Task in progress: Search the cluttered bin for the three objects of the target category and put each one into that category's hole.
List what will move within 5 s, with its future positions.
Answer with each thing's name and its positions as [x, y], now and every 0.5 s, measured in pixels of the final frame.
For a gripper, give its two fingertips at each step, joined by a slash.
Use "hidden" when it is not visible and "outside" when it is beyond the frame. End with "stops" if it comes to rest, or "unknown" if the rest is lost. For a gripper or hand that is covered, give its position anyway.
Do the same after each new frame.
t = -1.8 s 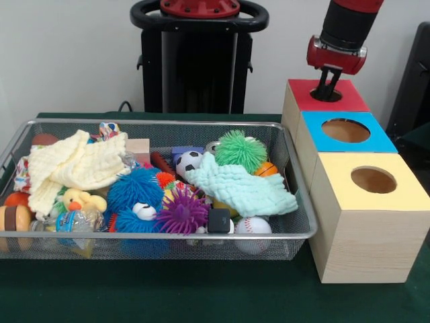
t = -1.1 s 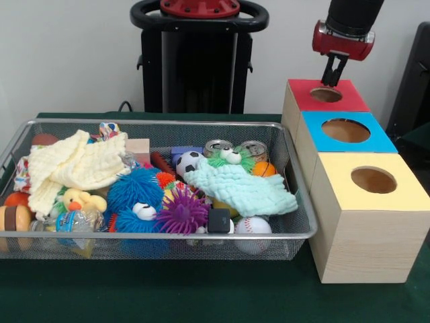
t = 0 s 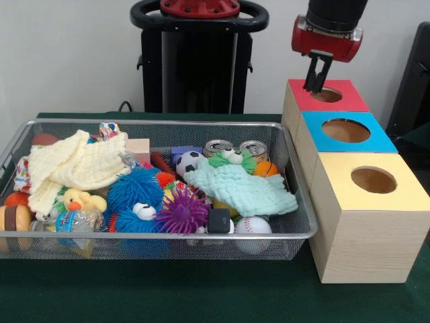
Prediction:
gripper: [308, 89]/[308, 89] [286, 92]/[286, 92] [262, 99]/[262, 99] [235, 115]/[235, 115] [213, 135]/[213, 135] [195, 160]/[195, 160] [191, 179]/[191, 179] [191, 193]/[191, 193] [188, 197]/[188, 197] [171, 198]/[171, 198] [118, 191]/[118, 191]

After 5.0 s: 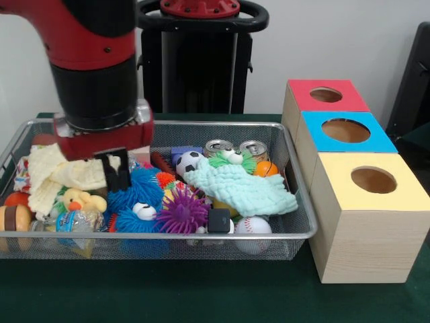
gripper: [118, 191]/[118, 191] [39, 175]/[39, 175] [4, 160]/[4, 160] [25, 158]/[25, 158] [56, 158]/[56, 158] [74, 158]/[74, 158] [82, 158]/[82, 158] [98, 154]/[70, 165] [103, 157]/[75, 168] [107, 174]/[79, 185] [114, 186]/[88, 197]

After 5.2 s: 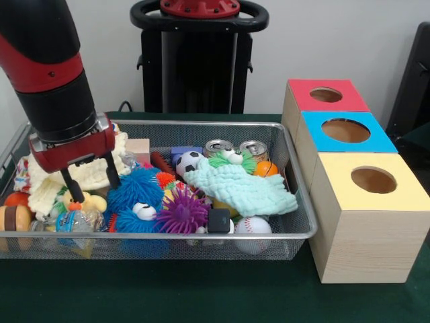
yellow plush duck: [84, 203] [84, 203] [84, 203] [84, 203] [84, 203] [86, 202] [89, 201] [88, 201] [88, 201] [94, 201] [102, 201]
green googly-eyed puffer ball: [64, 203] [64, 203] [64, 203] [64, 203] [64, 203] [65, 203] [66, 203] [66, 203] [66, 203] [69, 202] [73, 201]
gripper: [112, 189]/[86, 201] [93, 191]/[65, 201] [81, 193]/[54, 203] [77, 195]/[50, 206] [72, 196]/[45, 206] [79, 193]/[53, 203] [86, 190]/[61, 200] [86, 191]/[61, 200] [82, 191]/[57, 201] [95, 187]/[71, 197] [112, 187]/[89, 197]

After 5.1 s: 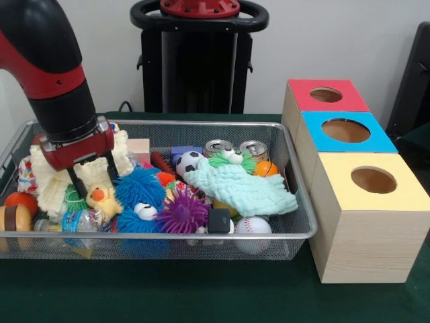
yellow plush duck: [103, 201] [102, 201] [103, 202] [103, 203] [105, 203] [107, 204] [109, 203] [126, 198] [150, 193] [166, 181] [180, 168]
clear plastic water bottle: [75, 225] [75, 225] [76, 224] [77, 224] [77, 224] [78, 223] [78, 221] [85, 217] [93, 212] stops
gripper: [113, 187]/[90, 198] [112, 187]/[89, 198] [111, 189]/[87, 200] [113, 197]/[89, 207] [115, 205]/[99, 212] [114, 210]/[108, 213] [112, 209]/[107, 212] [127, 199]/[122, 202] [150, 194]/[145, 196] [164, 184]/[159, 187] [181, 168]/[176, 171]

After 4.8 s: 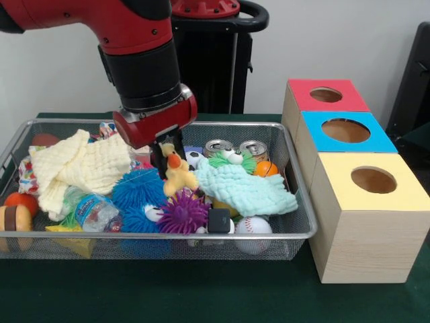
yellow plush duck: [178, 172] [177, 156] [172, 138] [168, 124] [171, 107] [177, 88] [190, 81] [197, 83] [210, 83] [227, 81] [232, 80]
green googly-eyed puffer ball: [74, 205] [74, 205] [74, 204] [74, 204] [74, 201] [78, 198] [82, 193] [84, 191] [89, 188] [100, 184] [123, 180]
blue puffer ball: [139, 191] [141, 190] [142, 189] [143, 188] [145, 185] [151, 175] [158, 171] [165, 168] [169, 167] [176, 165] [179, 164]
pale yellow cloth: [79, 168] [79, 167] [79, 167] [80, 166] [80, 164] [81, 159] [86, 156] [88, 155] [92, 154] [99, 150] [98, 156]
clear plastic water bottle: [93, 211] [94, 210] [94, 209] [94, 208] [95, 207] [95, 205] [95, 203] [96, 202] [98, 201] [95, 208] [79, 223]
colorful polka-dot cloth: [32, 175] [32, 175] [32, 175] [32, 175] [34, 174] [37, 171] [40, 168] [41, 167] [45, 166] [51, 165] [53, 171]
gripper: [179, 173]/[174, 176] [178, 157]/[173, 160] [172, 139]/[167, 142] [168, 126]/[162, 128] [171, 108]/[165, 110] [177, 89]/[172, 91] [190, 81]/[185, 83] [195, 84]/[190, 85] [210, 83]/[205, 84] [226, 81]/[222, 83] [230, 81]/[225, 83]

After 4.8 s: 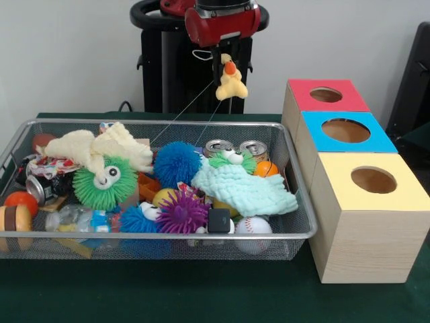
yellow plush duck: [231, 81] [232, 80] [243, 77] [251, 77] [256, 76] [275, 73] [285, 70] [281, 71] [276, 72] [278, 74] [297, 76]
green googly-eyed puffer ball: [105, 182] [142, 178] [152, 176] [155, 173] [159, 171] [178, 161] [199, 154] [202, 153] [193, 152] [187, 146] [196, 135]
blue puffer ball: [178, 166] [181, 163] [184, 162] [187, 160] [190, 159] [208, 150] [220, 144] [224, 142] [223, 140] [222, 138] [227, 135]
pale yellow cloth: [100, 149] [97, 163] [96, 166] [96, 166] [97, 166] [99, 166] stops
clear plastic water bottle: [83, 223] [74, 224] stops
mint green cloth: [243, 188] [243, 188] [243, 188] [243, 188] [244, 188] [250, 188] [255, 188] [255, 188] [253, 187] [249, 186] [246, 185]
colorful polka-dot cloth: [53, 166] [54, 177] stops
gripper: [229, 81]/[224, 83] [231, 81]/[226, 82] [241, 78]/[237, 79] [251, 77]/[246, 79] [253, 77]/[248, 78] [271, 74]/[267, 75] [284, 71]/[279, 72] [281, 71]/[277, 72] [269, 73]/[264, 73] [274, 75]/[269, 76] [296, 76]/[292, 77]

